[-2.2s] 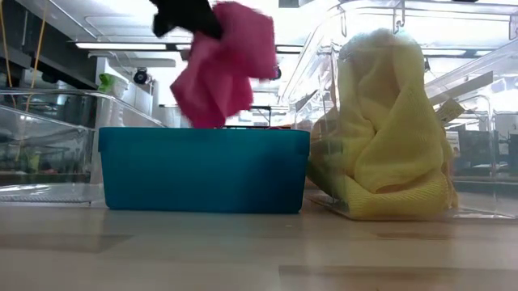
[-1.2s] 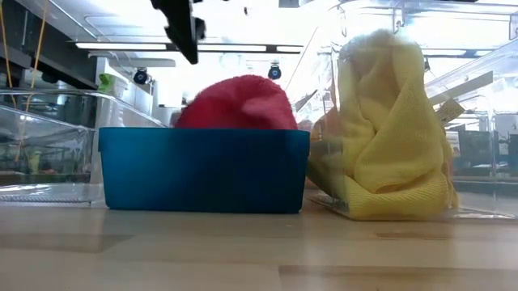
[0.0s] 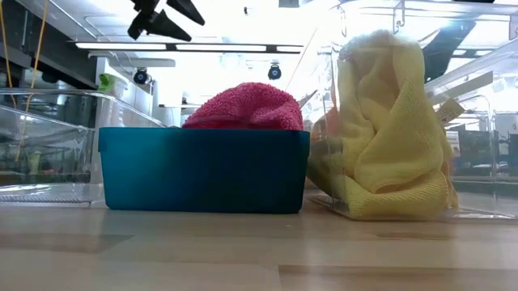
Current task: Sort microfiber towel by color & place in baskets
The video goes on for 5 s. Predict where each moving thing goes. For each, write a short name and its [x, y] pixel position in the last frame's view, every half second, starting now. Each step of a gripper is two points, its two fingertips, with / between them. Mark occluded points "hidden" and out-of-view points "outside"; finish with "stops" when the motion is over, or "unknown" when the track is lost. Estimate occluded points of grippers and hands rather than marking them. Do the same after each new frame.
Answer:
green towel: hidden hidden [282, 50] [132, 38] [88, 85] [76, 133] [70, 151] stops
tall clear plastic bin: [409, 113] [409, 113] [409, 113] [409, 113] [409, 113] [409, 113] [409, 113] [412, 113] [421, 112] stops
robot's left gripper: [192, 37]/[204, 23] outside outside outside outside outside outside outside outside outside outside
robot's right gripper: [360, 175]/[384, 186] [364, 153]/[365, 153] [285, 17]/[285, 17] outside [98, 20]/[100, 25] outside/[107, 36] [165, 27]/[177, 56] [317, 76]/[320, 95] outside/[340, 20] outside outside

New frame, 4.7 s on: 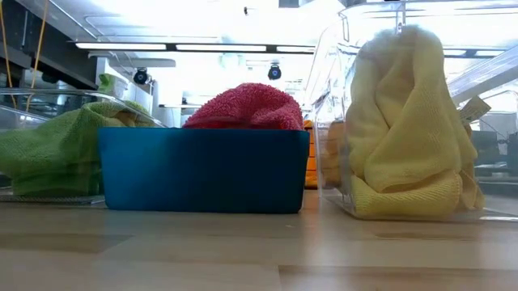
green towel: [70, 151] [70, 151] [69, 153] [68, 160] [68, 165] stops
green towel: hidden hidden [121, 18] [85, 94] [69, 132] [73, 124] stops
robot's left gripper: outside outside outside [67, 118]/[67, 118] [88, 135]/[87, 133] [101, 80]/[89, 64] outside outside outside outside outside

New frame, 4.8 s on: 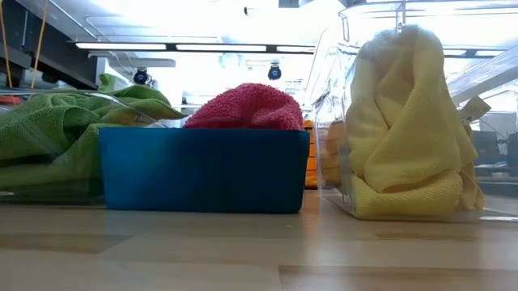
green towel: [73, 124] [73, 124] [73, 124] [73, 124] [73, 124] [73, 125] [73, 128] [73, 132] stops
green towel: hidden hidden hidden [194, 3] [128, 12] [70, 35] [64, 63] [58, 91] [58, 91] [58, 91] [64, 97]
robot's left gripper: outside outside outside outside outside outside outside outside outside [71, 50]/[48, 21] [90, 94]/[90, 94]
robot's right gripper: outside outside outside outside outside outside outside/[98, 24] [114, 10]/[134, 47] [260, 9]/[265, 26] [343, 40]/[350, 55] [374, 54]/[382, 76]

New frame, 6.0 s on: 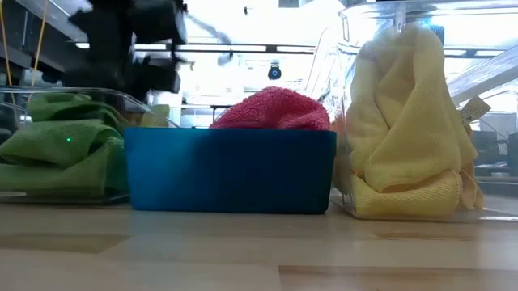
green towel: [77, 115] [74, 103] [74, 102] [73, 108] [72, 112] [72, 116] [73, 119] stops
robot's left gripper: [131, 167]/[131, 167] [114, 77]/[114, 77] [83, 83]/[83, 83] [110, 108]/[110, 108] [132, 62]/[122, 52] [75, 101]/[54, 91] [92, 148]/[72, 145] [90, 166]/[71, 164] [107, 98]/[93, 84] [142, 14]/outside [136, 23]/[136, 22]
robot's right gripper: [360, 27]/[368, 51] [357, 29]/[366, 52] [356, 30]/[365, 52] [354, 30]/[363, 51] [352, 30]/[362, 51] [353, 31]/[362, 52] [351, 30]/[361, 51] [349, 27]/[359, 48] [346, 18]/[355, 41] [348, 4]/[358, 26] [339, 19]/[349, 38]

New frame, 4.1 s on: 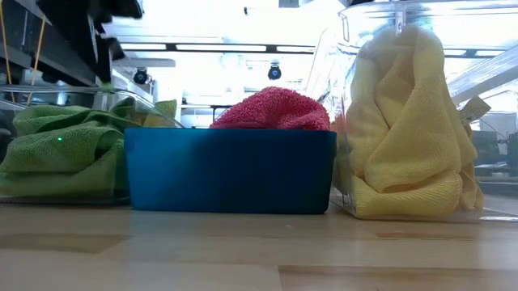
robot's left gripper: [107, 86]/[94, 70] [144, 7]/outside [133, 24]/[133, 24] [134, 37]/[134, 37] stops
robot's right gripper: [347, 10]/[356, 35] [345, 10]/[356, 31] [340, 19]/[348, 36] [394, 33]/[395, 35] [435, 15]/[435, 15] [413, 24]/[413, 24] [404, 61]/[404, 61] [404, 75]/[404, 75] stops

